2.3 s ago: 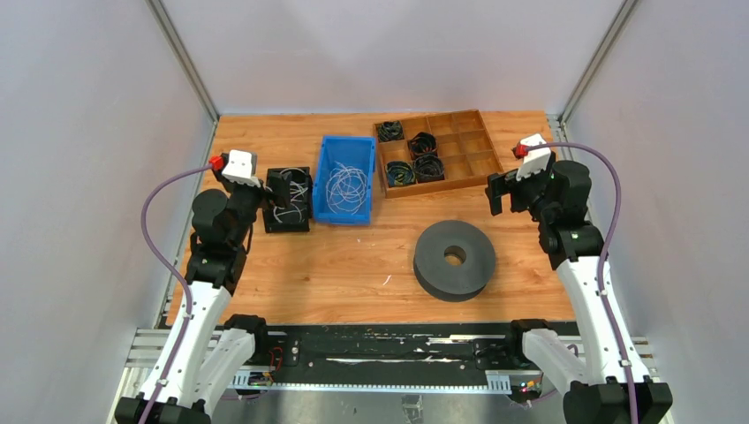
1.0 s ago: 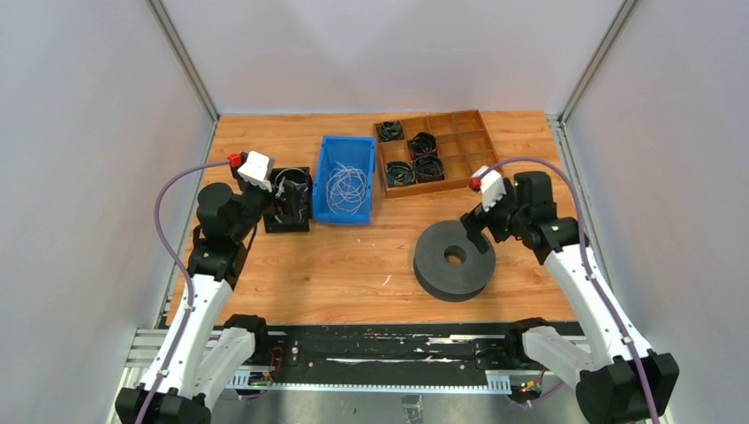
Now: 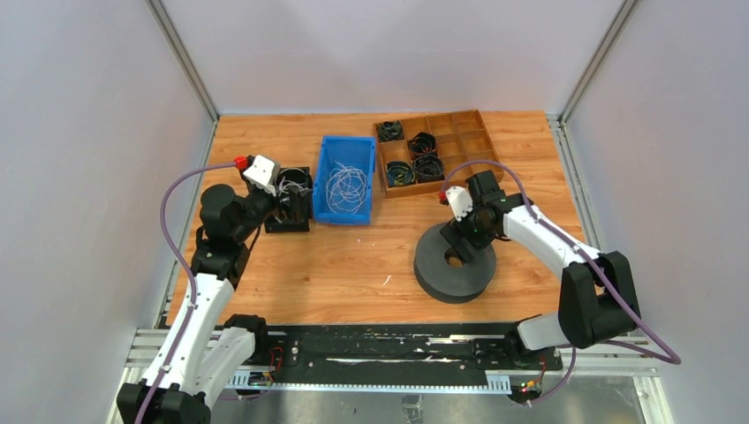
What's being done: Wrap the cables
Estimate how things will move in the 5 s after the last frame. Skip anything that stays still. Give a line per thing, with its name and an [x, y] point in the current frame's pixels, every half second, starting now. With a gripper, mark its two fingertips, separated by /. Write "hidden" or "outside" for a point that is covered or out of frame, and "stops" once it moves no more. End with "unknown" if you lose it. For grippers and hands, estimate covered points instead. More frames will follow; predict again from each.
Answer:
dark grey spool: [454, 262] [441, 263] [428, 263] [415, 262] stops
robot's left gripper: [281, 172]/[312, 189] [283, 175]/[313, 191] [287, 177]/[316, 193] [297, 181]/[324, 199] [324, 162]/[347, 182] [338, 166]/[353, 183] [348, 167]/[353, 174] [349, 164]/[349, 164] [338, 119]/[338, 119] [339, 100]/[339, 100] [361, 137]/[361, 137]
robot's right gripper: [461, 257]/[482, 237] [431, 251]/[446, 231] [415, 253]/[430, 229] [412, 246]/[428, 220] [441, 228]/[462, 206] [441, 230]/[462, 210] [441, 231]/[462, 210] [441, 231]/[461, 211] [427, 180]/[447, 156] [398, 144]/[414, 113] [386, 149]/[399, 113]

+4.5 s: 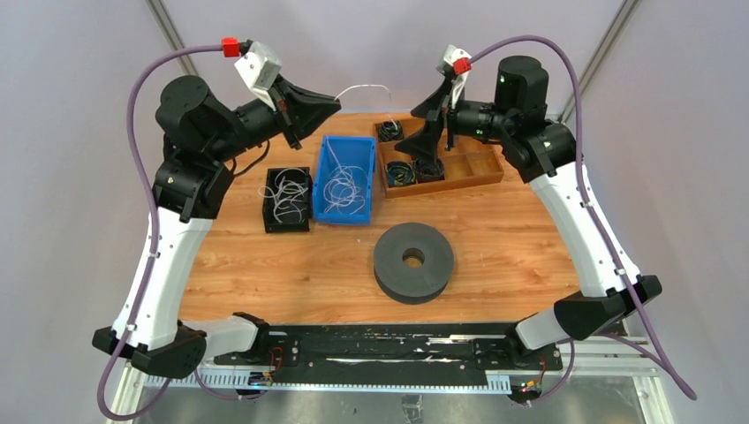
thin white cable: [343, 176] [348, 185] [356, 182] [366, 177] [381, 169] [388, 169] [369, 176] [335, 188] [311, 197] [317, 197] [309, 205]
robot's left gripper: [340, 103]/[340, 103] [363, 140]/[363, 140] [370, 156]/[371, 158] [344, 168]/[364, 193] [339, 175]/[360, 199] [365, 166]/[378, 184] [373, 182]/[373, 182] [285, 63]/[285, 63] [258, 72]/[258, 72] [259, 47]/[259, 47] [202, 42]/[202, 42]
robot's right gripper: [395, 145]/[410, 114] [387, 148]/[399, 113] [392, 142]/[393, 141] [445, 107]/[446, 106] [493, 77]/[495, 76] [499, 81]/[500, 79] [504, 85]/[505, 84] [462, 117]/[463, 116] [473, 114]/[474, 113] [474, 121]/[475, 121] [469, 131]/[470, 130]

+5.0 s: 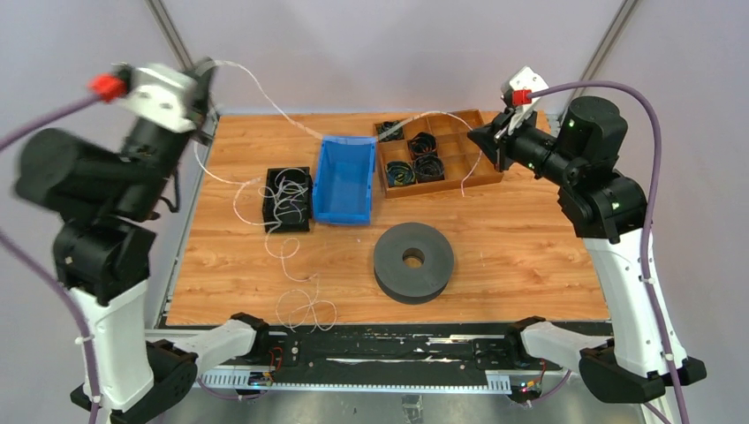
dark grey spool: [413, 262] [413, 262] [413, 262] [413, 262] [413, 262] [413, 262] [414, 265] [416, 271] [416, 263] [416, 252] [416, 245]
thin white cable: [308, 206] [343, 260] [343, 258] [344, 256] stops
robot's left gripper: [220, 58]/[220, 58] [292, 223]/[292, 223] [304, 237]/[309, 250] [347, 229]/[348, 261] [401, 261]/[389, 296] [415, 265]/[402, 298] [410, 266]/[400, 295] [414, 274]/[407, 300] [412, 265]/[411, 289] [411, 244]/[415, 257] [409, 237]/[414, 243]
robot's right gripper: [469, 132]/[470, 131] [454, 177]/[455, 176] [444, 192]/[445, 191] [458, 164]/[459, 164] [458, 173]/[459, 173] [458, 174]/[458, 174] [456, 176]/[457, 175] [458, 173]/[458, 172] stops

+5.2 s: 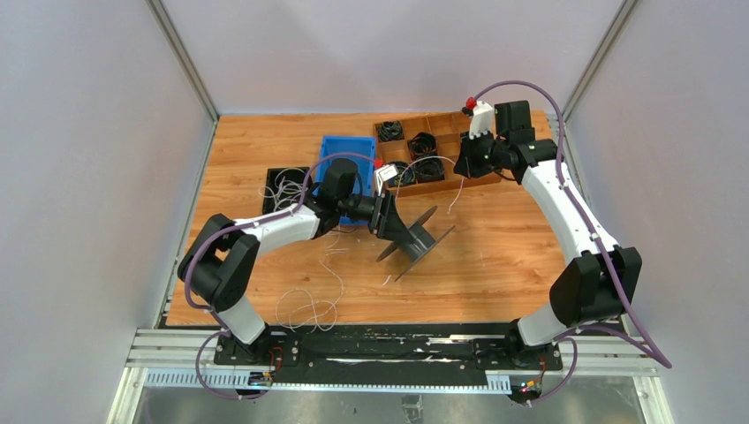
robot's left gripper: [409, 235]/[414, 240] [406, 234]/[412, 239] [401, 235]/[409, 241] [395, 225]/[405, 239] [378, 201]/[392, 224] [381, 209]/[398, 233] [386, 213]/[406, 235] [389, 211]/[410, 231] [394, 214]/[414, 234] [393, 215]/[409, 232] [394, 218]/[408, 233]
robot's right gripper: [455, 170]/[456, 169] [455, 170]/[456, 169] [455, 170]/[455, 170] [449, 164]/[450, 164] [428, 164]/[429, 163] [418, 178]/[419, 178] [419, 185]/[419, 185] [413, 186]/[413, 186] stops

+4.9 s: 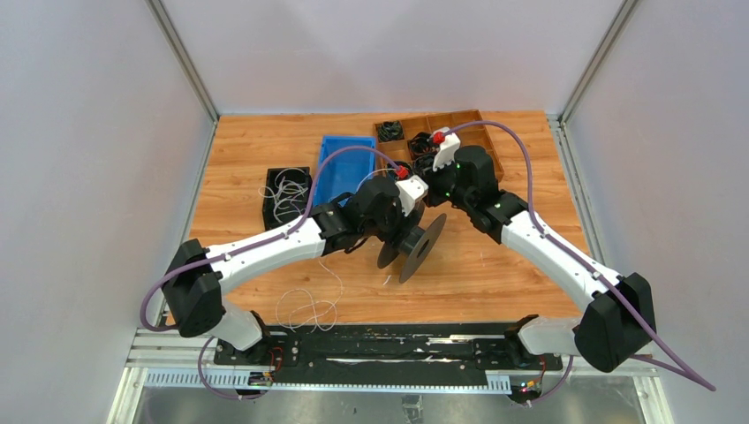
dark grey spool: [411, 240] [411, 240] [411, 240] [410, 240] [407, 239] [399, 240] [381, 250] [362, 245] [356, 248] [357, 255] [354, 258]
robot's left gripper: [394, 218]/[408, 233] [395, 219]/[406, 231] [396, 220]/[405, 229] [399, 223]/[403, 227] [400, 223]/[400, 223] [391, 223]/[391, 223] [376, 233]/[376, 233] [353, 230]/[353, 230] [344, 228]/[344, 228] [344, 235]/[344, 235] [340, 239]/[340, 239]
robot's right gripper: [412, 186]/[413, 186] [412, 186]/[413, 186] [413, 186]/[413, 186] [412, 186]/[413, 185] [413, 186]/[413, 185] [414, 184]/[416, 183] [404, 193]/[417, 181] [407, 206]/[415, 184] [415, 240]/[415, 213] [408, 230]/[406, 205] [401, 240]/[396, 218]

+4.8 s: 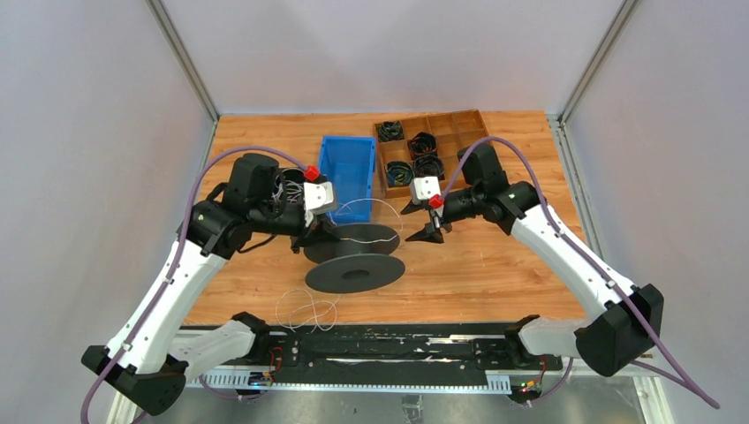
dark grey spool: [355, 258] [354, 259] [353, 244] [353, 211] [353, 181] [352, 160] [347, 141] [344, 130] [336, 125] [339, 127] [345, 142]
robot's left gripper: [341, 237]/[341, 237] [340, 239]/[340, 239] [334, 226]/[334, 226] [329, 192]/[329, 193] [325, 162]/[325, 162] [324, 142]/[324, 142] [317, 128]/[318, 128] [311, 123]/[311, 123] [303, 116]/[303, 116] [311, 112]/[311, 112] [332, 123]/[333, 123]
robot's right gripper: [405, 239]/[400, 215] [393, 239]/[388, 222] [393, 235]/[393, 233] [398, 230]/[397, 229] [391, 227]/[391, 226] [385, 221]/[385, 220] [378, 220]/[378, 219] [374, 228]/[373, 227] [370, 222]/[370, 221] [347, 217]/[347, 217] [339, 206]/[339, 205]

